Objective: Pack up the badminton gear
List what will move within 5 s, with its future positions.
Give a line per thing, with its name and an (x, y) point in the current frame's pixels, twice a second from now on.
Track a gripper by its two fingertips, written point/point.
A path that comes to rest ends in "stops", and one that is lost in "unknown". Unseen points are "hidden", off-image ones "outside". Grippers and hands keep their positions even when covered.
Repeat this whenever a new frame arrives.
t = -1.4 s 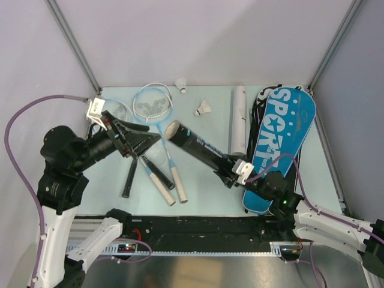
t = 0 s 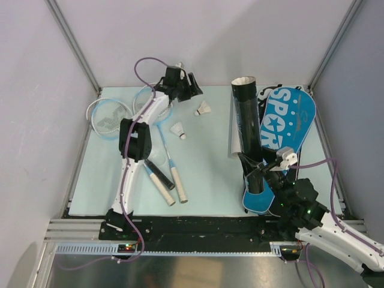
black shuttlecock tube: (250, 136) (262, 133) (269, 132) (267, 134) (267, 135) (267, 136) (266, 137) (267, 137) (268, 137) (264, 138) (259, 138)
white feather shuttlecock: (203, 109) (203, 110) (206, 118) (212, 134) (214, 147) (214, 153) stops
robot's left gripper: (191, 98)/(202, 93) (198, 108)/(209, 102) (199, 119)/(210, 113) (213, 133)/(226, 129) (207, 143)/(219, 140) (207, 148)/(219, 148) (203, 155)/(213, 150) (211, 154)/(217, 147) (208, 154)/(214, 147) (207, 148)/(210, 142) (209, 146)/(211, 142)
robot's right gripper: (240, 152)/(255, 144) (250, 149)/(265, 141) (255, 151)/(270, 144) (252, 151)/(267, 144) (253, 152)/(268, 145) (253, 153)/(267, 147) (253, 154)/(267, 148) (254, 154)/(268, 148) (254, 154)/(268, 148) (251, 154)/(265, 148) (248, 154)/(262, 148)

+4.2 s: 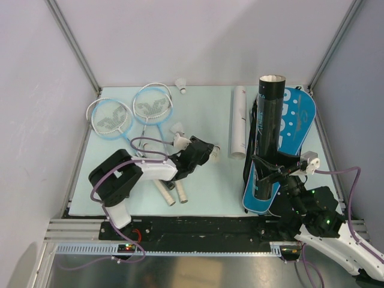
black shuttlecock tube: (268, 137) (262, 138) (259, 138) (255, 138) (236, 145) (225, 152) (218, 160) (212, 165) stops
white feather shuttlecock: (214, 152) (214, 151) (214, 151) (209, 135) (175, 120) (165, 129) (164, 145) (164, 158) (167, 156) hidden hidden
robot's left gripper: (207, 152)/(212, 145) (207, 146)/(210, 142) (210, 147)/(211, 144) (207, 134)/(207, 134) (170, 114)/(170, 114) (152, 135)/(152, 135) (153, 152)/(153, 152) (162, 155)/(162, 155) (169, 154)/(169, 154) (173, 154)/(173, 154) (175, 154)/(175, 154)
robot's right gripper: (254, 154)/(268, 148) (250, 154)/(265, 148) (248, 154)/(262, 148) (246, 154)/(261, 148) (232, 162)/(245, 153) (224, 167)/(234, 154) (218, 171)/(226, 157) (217, 169)/(226, 156) (216, 170)/(224, 156) stops

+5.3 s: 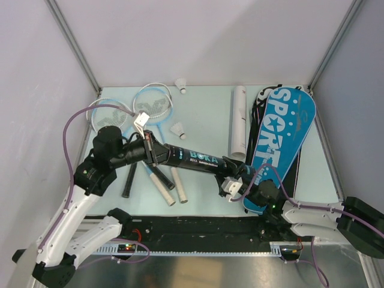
black shuttlecock tube: (212, 163) (213, 162) (216, 158) (223, 155) (231, 152) (236, 149) (236, 149) (236, 149) (235, 150) (230, 153) (224, 160)
robot's left gripper: (178, 154)/(178, 154) (162, 142)/(172, 146) (141, 132)/(156, 134) (142, 147)/(156, 145) (162, 155)/(170, 154) (162, 157)/(167, 156) (162, 160)/(166, 160) (165, 159)/(165, 159) (166, 154)/(166, 154) (171, 136)/(171, 136) (166, 144)/(166, 144)
robot's right gripper: (213, 170)/(221, 157) (216, 168)/(225, 155) (219, 167)/(230, 155) (228, 167)/(241, 155) (230, 168)/(243, 156) (231, 166)/(245, 155) (231, 166)/(245, 155) (232, 166)/(246, 155) (232, 166)/(246, 155) (225, 169)/(237, 158) (220, 174)/(231, 160)

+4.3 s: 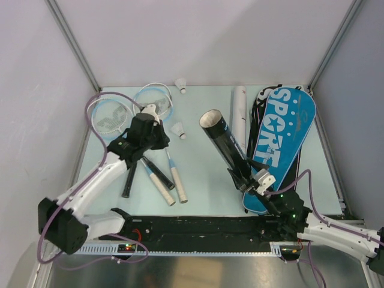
black shuttlecock tube: (232, 151) (226, 157) (220, 164) (217, 166) (215, 169) (214, 168) (213, 168) stops
clear plastic tube lid: hidden hidden (163, 151) (163, 156) (163, 161) (162, 161) (162, 162) (163, 163) (166, 164) stops
robot's left gripper: (169, 140)/(169, 140) (170, 140)/(170, 140) (165, 152)/(165, 152) (162, 162)/(162, 162) (164, 164)/(164, 164) (165, 164)/(165, 164) (167, 165)/(167, 165) (169, 168)/(169, 168) stops
robot's right gripper: (228, 168)/(242, 156) (218, 175)/(229, 162) (223, 173)/(233, 160) (224, 171)/(232, 158) (220, 175)/(227, 160) (219, 173)/(227, 159) (218, 174)/(226, 160) (219, 175)/(228, 160) (218, 177)/(225, 162) stops

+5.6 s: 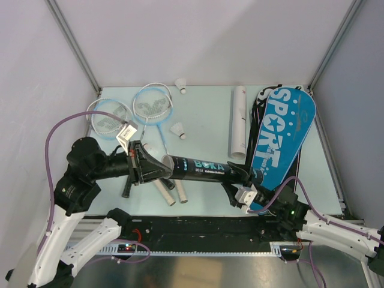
black shuttlecock tube: (214, 172) (214, 172) (214, 172) (214, 173) (213, 172) (212, 172) (211, 172) (211, 171) (212, 170) (208, 171) (205, 169)
clear plastic tube lid: (167, 166) (168, 167) (168, 167) (168, 169) (167, 168) (166, 167) (166, 166) (166, 163) (167, 160) (167, 159) (164, 155)
robot's left gripper: (173, 170)/(173, 170) (174, 165)/(174, 167) (173, 162)/(174, 165) (171, 160)/(172, 163) (169, 159)/(170, 161) (170, 158)/(172, 160) (171, 158)/(172, 160) (168, 154)/(170, 156) (167, 156)/(169, 159) (170, 158)/(172, 160) (159, 139)/(166, 143)
robot's right gripper: (219, 178)/(226, 163) (219, 178)/(227, 164) (219, 178)/(227, 164) (219, 179)/(227, 164) (219, 179)/(226, 164) (218, 179)/(225, 164) (215, 178)/(223, 163) (214, 179)/(222, 164) (215, 179)/(223, 163) (212, 181)/(219, 166) (210, 178)/(218, 163)

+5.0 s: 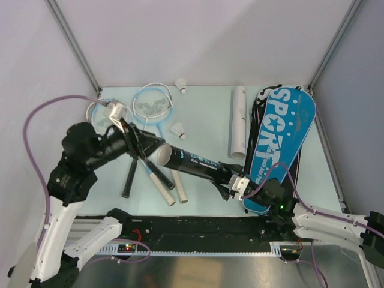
black shuttlecock tube: (205, 169) (209, 150) (213, 132) (217, 119) (217, 125) (213, 127) (212, 127) (216, 127) stops
clear plastic tube lid: (164, 155) (182, 155) (200, 156) (215, 157) (216, 160) (211, 161) (211, 161) (215, 161) (218, 161) hidden hidden
white shuttlecock tube: (239, 122) (239, 122) (239, 122) (239, 122) (239, 122) (239, 122) (239, 122) (241, 117) (239, 117) (215, 147) (203, 159)
robot's left gripper: (156, 134)/(164, 139) (125, 126)/(146, 132) (127, 149)/(148, 150) (123, 148)/(145, 148) (122, 148)/(144, 148) (122, 148)/(144, 148) (122, 148)/(144, 148) (122, 148)/(144, 148) (138, 145)/(157, 147) (148, 125)/(163, 130) (160, 135)/(167, 137)
robot's right gripper: (210, 178)/(218, 163) (207, 154)/(219, 143) (210, 117)/(223, 119) (210, 123)/(222, 126) (216, 117)/(232, 120) (229, 113)/(247, 117) (233, 125)/(248, 128) (234, 127)/(246, 128) (240, 117)/(253, 117) (219, 164)/(226, 151) (213, 172)/(218, 156)

